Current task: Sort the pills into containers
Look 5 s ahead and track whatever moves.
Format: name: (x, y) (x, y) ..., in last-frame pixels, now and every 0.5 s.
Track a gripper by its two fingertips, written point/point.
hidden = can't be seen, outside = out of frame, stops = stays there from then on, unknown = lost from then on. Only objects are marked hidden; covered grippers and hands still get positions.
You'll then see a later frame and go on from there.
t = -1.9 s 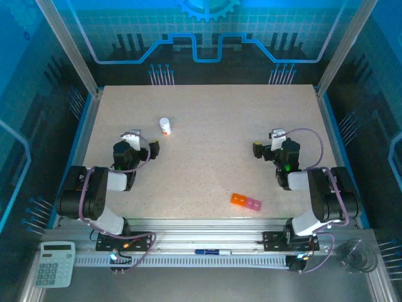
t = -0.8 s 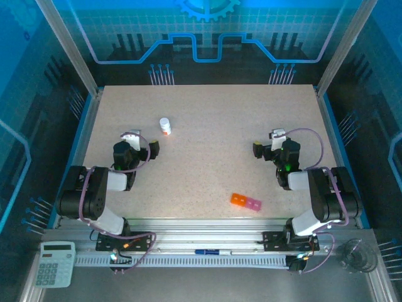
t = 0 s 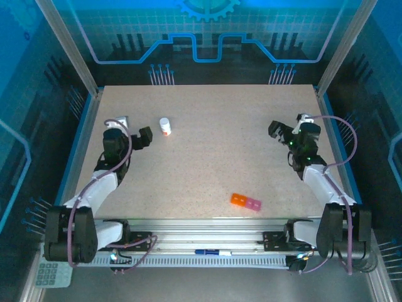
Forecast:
orange and pink pill organizer: (246, 202) (246, 202) (246, 202) (246, 202) (242, 201) (234, 199) (221, 195) (208, 190) (203, 189) stops
robot's left gripper: (126, 132)/(146, 129) (142, 138)/(162, 133) (173, 145)/(193, 146) (178, 148)/(197, 149) (179, 146)/(198, 147) (179, 147)/(198, 148) (178, 146)/(198, 147) (168, 140)/(188, 139) (163, 138)/(182, 135) (162, 137)/(182, 134) (161, 137)/(179, 132)
robot's right gripper: (274, 123)/(293, 131) (255, 154)/(269, 162) (250, 180)/(267, 186) (248, 199)/(266, 205) (241, 200)/(258, 207) (230, 198)/(247, 205) (202, 184)/(219, 189) (203, 179)/(220, 172) (204, 191)/(215, 176) (205, 198)/(213, 185) (207, 196)/(212, 188)

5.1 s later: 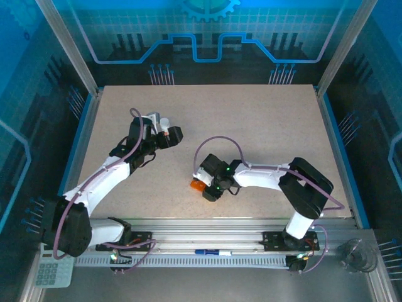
orange and pink pill organizer: (205, 188) (211, 175) (217, 162) (219, 156) (218, 155) (218, 155) (218, 155) (219, 157) (219, 161) (217, 166) (212, 176)
robot's left gripper: (161, 137)/(179, 132) (163, 139)/(180, 131) (190, 140)/(202, 132) (200, 140)/(211, 132) (205, 143)/(215, 135) (208, 145)/(218, 137) (210, 146)/(220, 138) (212, 146)/(222, 137) (216, 140)/(226, 133) (179, 138)/(191, 128) (175, 142)/(187, 131)
robot's right gripper: (208, 195)/(212, 188) (216, 184)/(221, 179) (218, 164)/(225, 162) (217, 162)/(223, 160) (215, 161)/(221, 160) (215, 161)/(222, 159) (215, 161)/(221, 159) (215, 162)/(222, 161) (216, 164)/(222, 163) (215, 174)/(221, 171) (211, 186)/(215, 180)

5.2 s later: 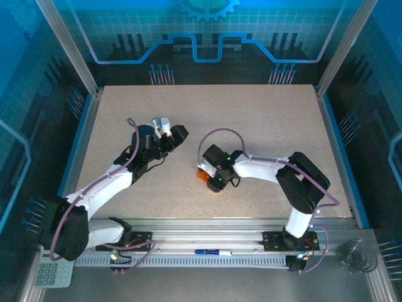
orange and pink pill organizer: (210, 179) (213, 176) (215, 172) stops
robot's left gripper: (175, 143)/(187, 132) (176, 142)/(187, 131) (178, 143)/(190, 133) (184, 152)/(203, 152) (184, 161)/(204, 169) (190, 166)/(208, 178) (190, 167)/(207, 180) (187, 162)/(204, 175) (184, 152)/(202, 163) (185, 149)/(203, 160) (190, 140)/(209, 149)
robot's right gripper: (213, 186)/(218, 180) (219, 184)/(228, 173) (234, 174)/(246, 165) (225, 165)/(239, 161) (221, 167)/(235, 164) (220, 167)/(233, 164) (219, 167)/(233, 164) (219, 167)/(232, 164) (219, 167)/(232, 164) (219, 168)/(232, 165) (219, 171)/(232, 168)

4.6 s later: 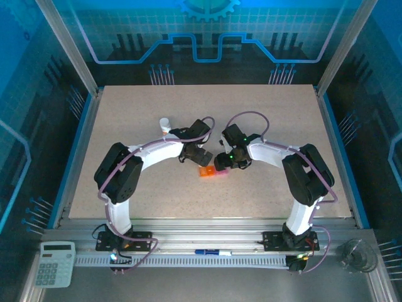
white pill bottle: (165, 126) (165, 126) (165, 126) (165, 126) (165, 126) (167, 126) (172, 127) (180, 140) (182, 159) (182, 168) (183, 169)
robot's left gripper: (186, 149)/(204, 159) (189, 137)/(208, 145) (156, 123)/(178, 121) (152, 123)/(171, 121) (157, 125)/(172, 124) (161, 125)/(169, 124) (165, 126)/(173, 126) (177, 135)/(184, 136) (177, 158)/(185, 159) (177, 164)/(185, 166) (172, 160)/(192, 163)
robot's right gripper: (219, 167)/(232, 165) (219, 170)/(232, 167) (220, 166)/(233, 164) (223, 163)/(244, 160) (232, 156)/(254, 155) (232, 164)/(252, 163) (229, 164)/(248, 163) (225, 160)/(243, 159) (220, 155)/(238, 154) (217, 157)/(234, 155) (215, 152)/(231, 150)

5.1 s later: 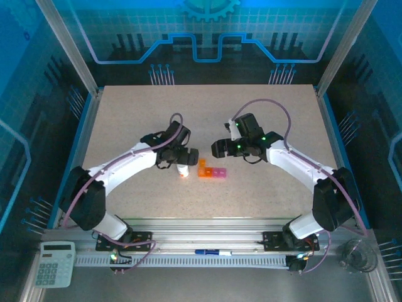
white pill bottle: (183, 169) (183, 169) (183, 169) (183, 169) (184, 168) (184, 164) (204, 140) (218, 129) (215, 129) stops
robot's left gripper: (171, 155)/(192, 158) (144, 135)/(164, 128) (136, 136)/(153, 125) (138, 136)/(155, 125) (139, 136)/(156, 125) (144, 134)/(159, 123) (163, 127)/(177, 120) (179, 119)/(194, 123) (192, 126)/(202, 137) (202, 131)/(210, 145) (203, 127)/(211, 140)
robot's right gripper: (214, 151)/(230, 149) (190, 154)/(206, 149) (174, 166)/(189, 157) (178, 169)/(191, 161) (180, 169)/(189, 163) (181, 164)/(189, 160) (203, 132)/(213, 130) (215, 126)/(224, 127) (214, 125)/(222, 125) (216, 123)/(223, 124) (211, 128)/(218, 129)

